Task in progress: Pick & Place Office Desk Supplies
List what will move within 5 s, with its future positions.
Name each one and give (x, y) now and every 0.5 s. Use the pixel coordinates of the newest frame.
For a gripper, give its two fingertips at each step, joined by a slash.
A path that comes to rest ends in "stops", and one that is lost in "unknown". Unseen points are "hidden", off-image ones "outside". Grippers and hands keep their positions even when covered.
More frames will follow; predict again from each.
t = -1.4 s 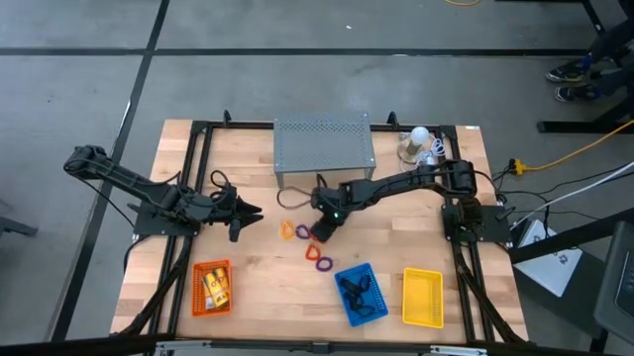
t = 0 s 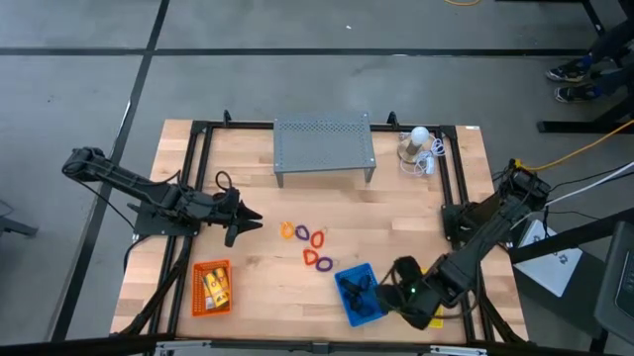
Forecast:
robot's right gripper: (394, 302)/(395, 302) (412, 298)/(412, 298) (412, 300)/(413, 299) (406, 307)/(413, 304) (409, 295)/(422, 290) (378, 230)/(388, 231) (340, 221)/(351, 219) (322, 225)/(330, 222) (321, 239)/(332, 232) (316, 239)/(327, 234) (325, 239)/(327, 238)

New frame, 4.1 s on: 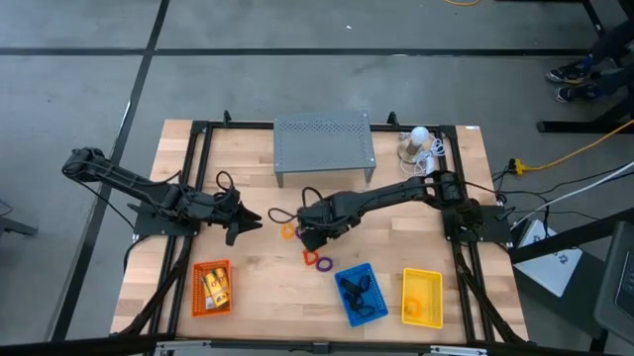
red hair tie: hidden (318, 240) (322, 240) (336, 221) hidden hidden hidden hidden hidden hidden hidden
robot's left gripper: (262, 220)/(262, 226) (260, 225)/(260, 230) (260, 226)/(260, 232) (261, 222)/(261, 228) (260, 226)/(259, 233) (247, 203)/(246, 211) (238, 212)/(235, 216) (245, 228)/(243, 231) (246, 234)/(244, 237) (246, 234)/(244, 237) (245, 228)/(243, 231)
robot's right gripper: (320, 240)/(331, 234) (316, 241)/(327, 237) (326, 239)/(326, 238) (327, 222)/(327, 222) (367, 189)/(367, 188) (377, 181)/(377, 180) (373, 178)/(373, 178) (375, 187)/(376, 186) (384, 223)/(385, 223) (405, 279)/(405, 278) (426, 293)/(426, 293)

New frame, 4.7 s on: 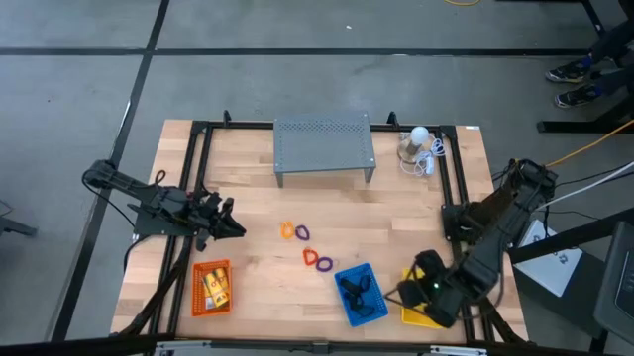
purple hair tie: (324, 264) (324, 264) (324, 264) (324, 264) (324, 264) (324, 264) (324, 264) (324, 264) (323, 264) (317, 256) (329, 226)
robot's right gripper: (417, 292)/(417, 292) (429, 293)/(430, 292) (428, 301)/(438, 296) (385, 260)/(393, 255) (341, 227)/(347, 221) (323, 231)/(327, 224) (328, 262)/(329, 252) (325, 263)/(326, 253) (324, 265)/(325, 255) (322, 257)/(322, 256) (326, 220)/(326, 220)

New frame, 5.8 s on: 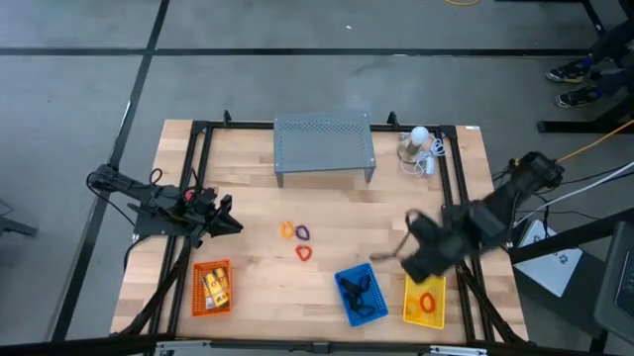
robot's right gripper: (420, 265)/(420, 265) (427, 299)/(427, 299) (430, 291)/(430, 291) (427, 291)/(427, 290) (406, 273)/(415, 264) (363, 272)/(368, 261) (331, 264)/(336, 254) (309, 245)/(315, 236) (306, 248)/(313, 238) (307, 246)/(314, 237) (303, 250)/(310, 242)

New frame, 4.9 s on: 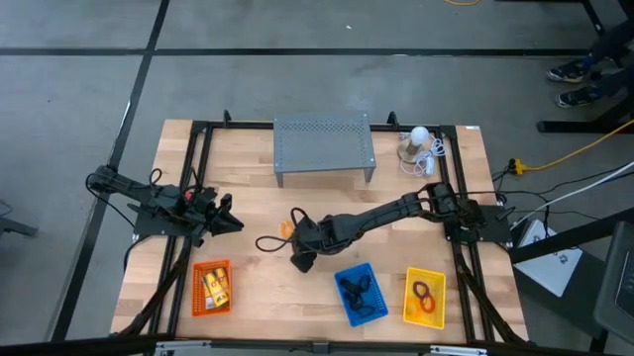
red hair tie: hidden hidden hidden (312, 244) (355, 248) (407, 279) (427, 297) (421, 296) (422, 299) hidden (423, 302)
robot's right gripper: (303, 250)/(310, 242) (305, 251)/(312, 243) (312, 245)/(312, 244) (313, 243)/(314, 243) (368, 234)/(369, 233) (415, 278)/(415, 278) (437, 296)/(438, 296) (428, 300)/(429, 299) (423, 299)/(435, 291) (377, 265)/(386, 255) (320, 243)/(326, 233)

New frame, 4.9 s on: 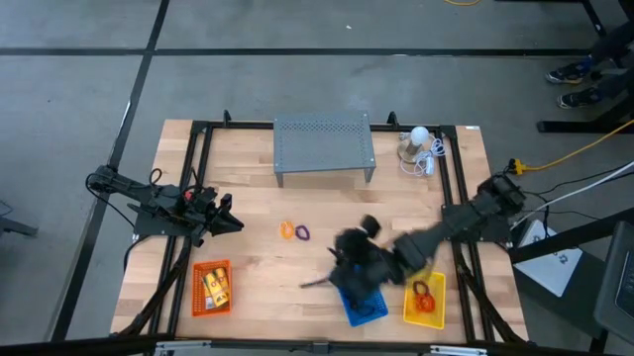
purple hair tie: (302, 232) (302, 232) hidden hidden hidden (296, 236) (288, 261) (363, 250) (412, 260) (416, 284) (416, 295)
robot's right gripper: (329, 248)/(336, 237) (315, 225)/(321, 217) (306, 229)/(313, 222) (305, 232)/(311, 225) (308, 229)/(311, 225) (307, 232)/(308, 232) (291, 258)/(291, 258) (365, 245)/(366, 245) (419, 259)/(419, 259) (427, 290)/(428, 290) (423, 295)/(429, 291)

